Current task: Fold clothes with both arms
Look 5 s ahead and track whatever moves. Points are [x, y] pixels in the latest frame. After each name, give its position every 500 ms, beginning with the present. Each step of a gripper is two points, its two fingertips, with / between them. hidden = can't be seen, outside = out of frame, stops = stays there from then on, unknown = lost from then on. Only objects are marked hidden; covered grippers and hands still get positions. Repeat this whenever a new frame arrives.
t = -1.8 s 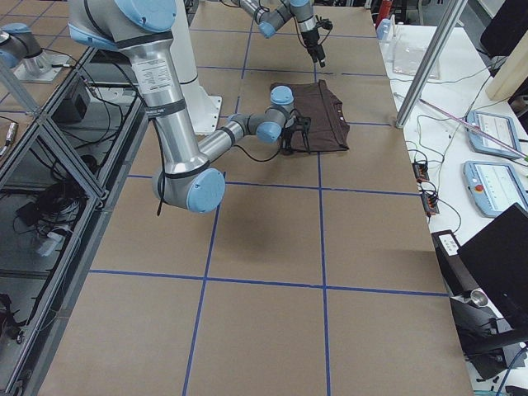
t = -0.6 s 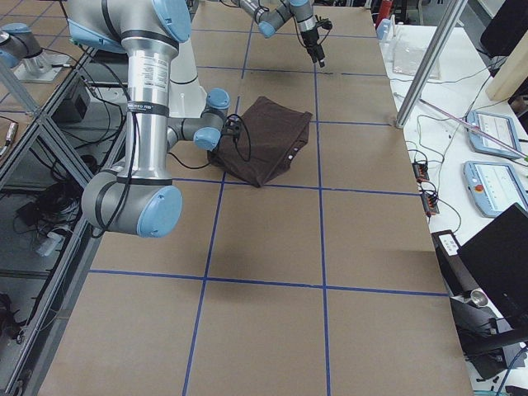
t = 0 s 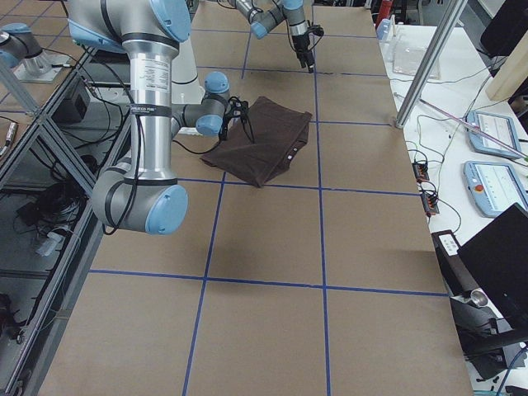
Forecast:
dark brown T-shirt: [263, 141] [263, 141] [263, 141] [263, 141] [263, 141] [271, 136] [285, 128] [298, 119] [301, 118] stops
robot's left gripper: [304, 69]/[311, 74] [273, 86]/[282, 93] [258, 94]/[266, 102] [258, 98]/[263, 102] [261, 100]/[261, 101] [275, 95]/[275, 95] [310, 85]/[310, 85] [340, 93]/[340, 93] [349, 99]/[349, 99] [351, 92]/[355, 97] [340, 76]/[343, 84]
robot's right gripper: [226, 125]/[225, 139] [247, 107]/[246, 126] [252, 103]/[250, 122] [252, 101]/[251, 120] [252, 101]/[251, 120] [252, 102]/[251, 121] [252, 102]/[250, 121] [252, 102]/[250, 121] [251, 101]/[249, 120] [250, 103]/[248, 122] [253, 106]/[251, 123]

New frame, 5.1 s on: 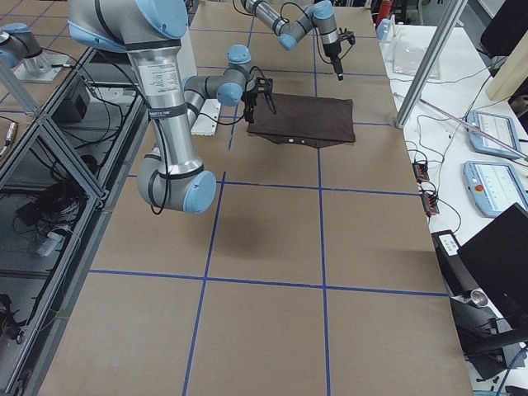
robot's left gripper: [336, 73]/[339, 80] [319, 62]/[321, 68] [315, 61]/[317, 68] [314, 61]/[316, 68] [314, 61]/[316, 68] [313, 61]/[316, 68] [313, 62]/[315, 68] [312, 63]/[314, 69] [301, 70]/[304, 76] [273, 83]/[279, 90] [262, 88]/[270, 94]
robot's right gripper: [254, 106]/[252, 123] [261, 109]/[260, 123] [259, 117]/[258, 128] [253, 123]/[253, 133] [251, 127]/[252, 136] [252, 128]/[252, 138] [256, 135]/[256, 144] [256, 140]/[256, 150] [262, 118]/[263, 130] [264, 107]/[265, 120] [265, 105]/[265, 119]

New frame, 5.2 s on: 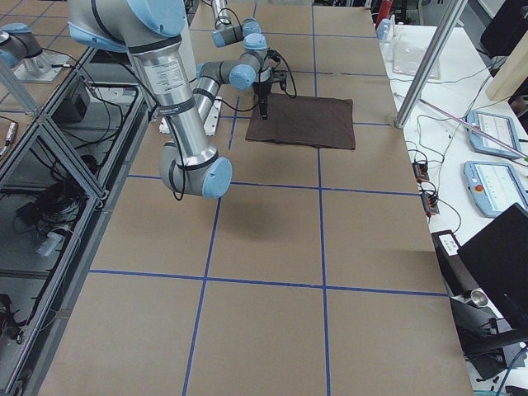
robot's left gripper: [261, 88]/[268, 94] [258, 90]/[264, 96] [259, 93]/[261, 95] [257, 94]/[260, 96] [256, 96]/[257, 96] stops
robot's right gripper: [265, 105]/[265, 119] [266, 105]/[266, 119] [265, 104]/[265, 119] [264, 104]/[264, 118] [264, 104]/[263, 118] [260, 103]/[252, 117] [264, 112]/[251, 123] [263, 122]/[249, 133] [257, 126]/[244, 136] stops

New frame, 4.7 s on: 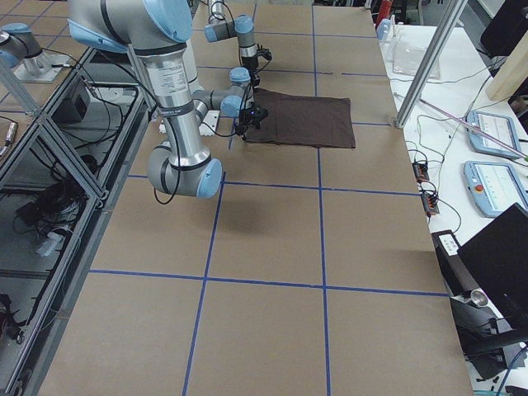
dark brown T-shirt: [299, 120] [299, 120] [300, 120] [300, 120] [301, 120] [297, 119] [290, 117] [283, 115] [284, 115] [292, 115] [300, 115]
robot's left gripper: [255, 93]/[256, 93] [255, 93]/[256, 93] [255, 93]/[256, 93] [255, 93]/[256, 93] [255, 93]/[256, 93] [256, 93]/[256, 93] [252, 90]/[253, 90] [235, 83]/[235, 83] [253, 77]/[254, 77] [291, 78]/[292, 78] [301, 82]/[301, 82]
robot's right gripper: [258, 129]/[245, 139] [256, 130]/[244, 139] [256, 129]/[244, 139] [257, 130]/[247, 137] [256, 131]/[252, 134] [255, 130]/[255, 130] [250, 127]/[250, 127] [242, 120]/[242, 120] [262, 116]/[262, 116] [296, 113]/[296, 113] [311, 116]/[311, 117]

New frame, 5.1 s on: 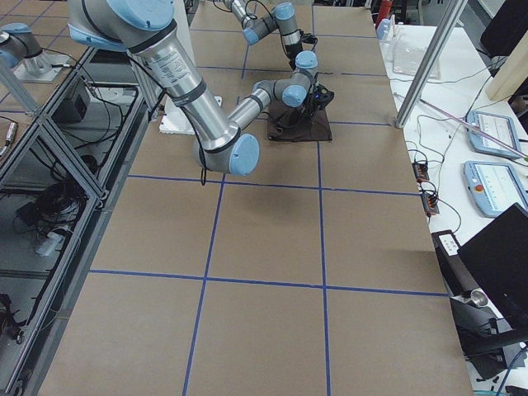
dark brown T-shirt: [301, 115] [305, 115] [308, 116] stops
robot's left gripper: [303, 82]/[303, 82] [331, 86]/[333, 87] [337, 78]/[346, 82] [330, 74]/[338, 77] [327, 70]/[335, 74] stops
robot's right gripper: [313, 117]/[313, 117] [333, 123]/[333, 124] [351, 121]/[342, 130] [336, 111]/[327, 124] [318, 116]/[313, 130] [314, 118]/[310, 133] [316, 121]/[313, 134] [315, 123]/[312, 132] [313, 124]/[310, 132] stops

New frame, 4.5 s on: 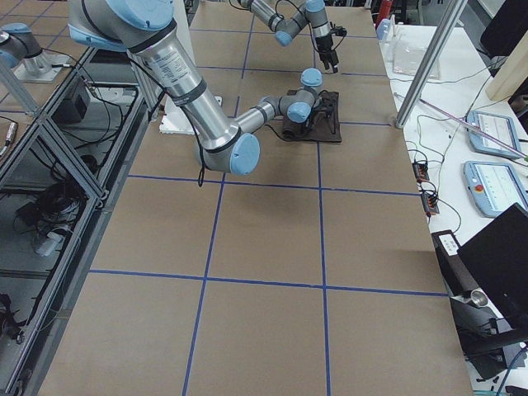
robot's left gripper: [327, 70]/[335, 74] [328, 70]/[335, 74] [328, 70]/[335, 74] [328, 70]/[336, 73] [329, 68]/[337, 71] [334, 59]/[341, 62] [337, 19]/[339, 26] outside outside outside outside
robot's right gripper: [311, 123]/[309, 131] [310, 126]/[310, 127] [316, 126]/[316, 126] [332, 129]/[332, 129] [339, 131]/[338, 133] [351, 132]/[348, 146] [354, 181]/[357, 202] [324, 223]/[329, 250] [289, 231]/[291, 260] [290, 234]/[292, 264] [285, 243]/[285, 273]

